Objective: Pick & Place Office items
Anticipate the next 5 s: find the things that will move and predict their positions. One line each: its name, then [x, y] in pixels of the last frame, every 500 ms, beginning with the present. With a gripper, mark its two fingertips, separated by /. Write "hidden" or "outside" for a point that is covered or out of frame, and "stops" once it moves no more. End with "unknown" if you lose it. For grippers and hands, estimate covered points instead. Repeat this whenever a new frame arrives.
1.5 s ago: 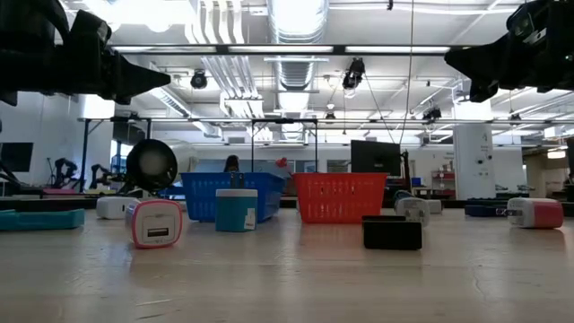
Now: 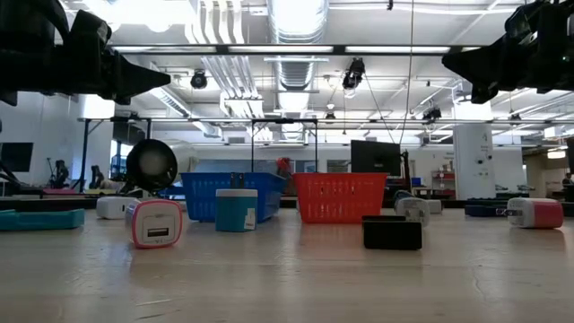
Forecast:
robot's right gripper: [443, 61]/[443, 61] [442, 63]/[442, 63] [442, 63]/[442, 63] [442, 63]/[442, 63] [444, 53]/[444, 53] [443, 33]/[443, 33] [420, 48]/[420, 48] [403, 61]/[403, 61] [399, 82]/[399, 82] [400, 109]/[400, 109] [404, 129]/[404, 129]

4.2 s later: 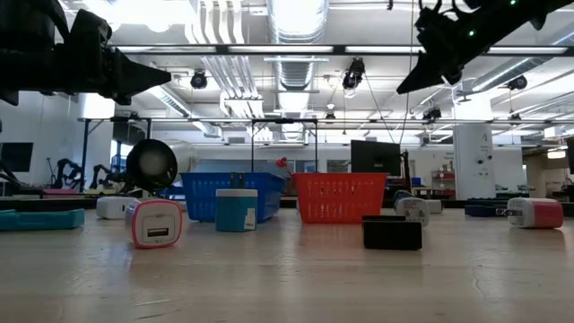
white wall charger: [428, 206] [428, 206] [428, 206] [428, 206] [428, 206] [428, 206] [427, 206] [425, 206] [420, 189] [409, 146] [398, 103]
robot's right gripper: [399, 93]/[399, 93] [402, 118]/[402, 118] [413, 140]/[413, 140] [425, 165]/[425, 165] [422, 171]/[416, 172] [423, 176]/[414, 178] [434, 206]/[421, 205] [434, 215]/[425, 214] [419, 198]/[413, 201] [405, 149]/[400, 153] [400, 104]/[396, 110]

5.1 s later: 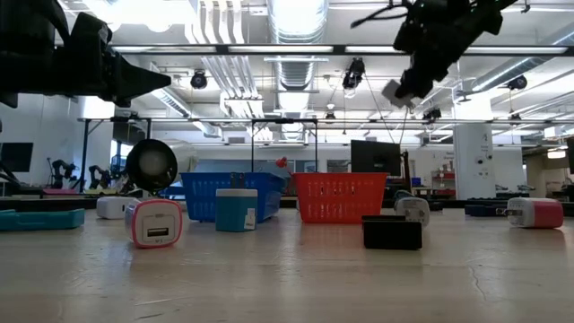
white wall charger: [396, 94] [400, 61] [406, 35] [420, 37] [435, 39] [437, 57] [437, 79] [437, 86] [439, 69] [419, 57] [367, 82]
robot's right gripper: [398, 93]/[394, 100] [397, 58]/[394, 67] [404, 28]/[401, 40] [427, 14]/[421, 28] [434, 29]/[429, 42] [431, 56]/[428, 67] [431, 86]/[431, 95] [430, 86]/[430, 94] [431, 68]/[431, 77] [410, 55]/[409, 65] [355, 76]/[354, 84]

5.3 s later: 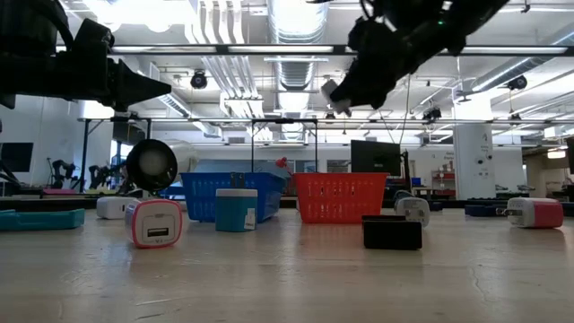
white wall charger: [335, 97] [338, 135] [340, 174] [342, 205] [342, 209] stops
robot's right gripper: [332, 99]/[332, 106] [329, 139]/[328, 143] [332, 184]/[330, 185] [339, 217]/[337, 215] [337, 201]/[333, 200] [332, 170]/[329, 172] [317, 58]/[316, 66] [351, 22]/[351, 25] [377, 3]/[377, 3] [401, 23]/[401, 23] [429, 27]/[429, 27]

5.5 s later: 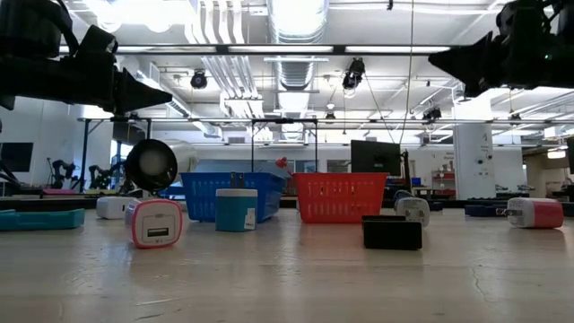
robot's left gripper: [171, 97]/[171, 97] [171, 95]/[171, 95] [171, 89]/[171, 88] [171, 56]/[171, 56] [204, 64]/[204, 64] [223, 129]/[223, 129] [211, 166]/[211, 166] [203, 171]/[203, 171] [204, 171]/[204, 171] [198, 181]/[198, 182] [196, 195]/[191, 201]

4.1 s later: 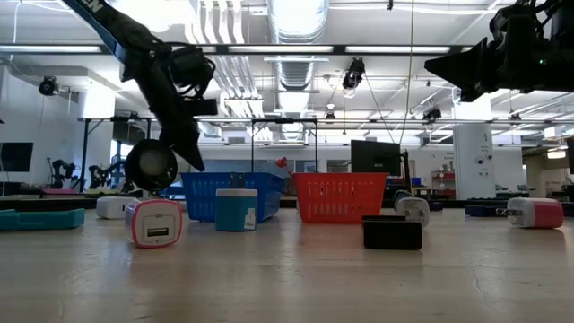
flat white power adapter: [191, 205] [191, 205] [191, 205] hidden hidden [195, 205] hidden [211, 113] [207, 85] [193, 67] [178, 59]
robot's left gripper: [202, 172]/[202, 173] [197, 186]/[197, 187] [197, 194]/[190, 202] [198, 207]/[187, 215] [198, 213]/[189, 217] [200, 212]/[193, 214] [202, 161]/[197, 163] [212, 119]/[208, 121] [209, 88]/[208, 88] [196, 74]/[194, 70] [181, 62]/[176, 56]

